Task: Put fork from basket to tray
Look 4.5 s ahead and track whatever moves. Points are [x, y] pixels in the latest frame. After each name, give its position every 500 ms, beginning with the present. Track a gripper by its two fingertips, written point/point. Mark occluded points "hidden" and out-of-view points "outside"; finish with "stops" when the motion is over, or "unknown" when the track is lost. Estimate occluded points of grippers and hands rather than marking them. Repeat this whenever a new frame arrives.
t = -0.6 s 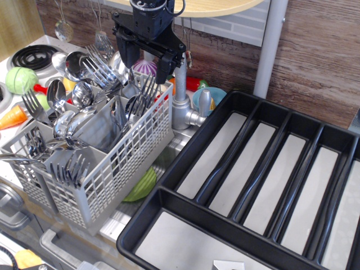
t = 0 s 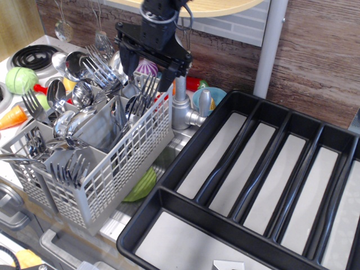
silver fork: [128, 125] [129, 124] [129, 123] [136, 99] [148, 60] [168, 36] [220, 77] [251, 123] [259, 139] [255, 134]
black robot gripper: [128, 76]/[161, 92] [133, 82]/[159, 92] [139, 87]/[157, 93] outside outside outside [264, 42]/[272, 41] [267, 74]/[275, 72] [269, 92]/[278, 89] [265, 91]/[273, 90]

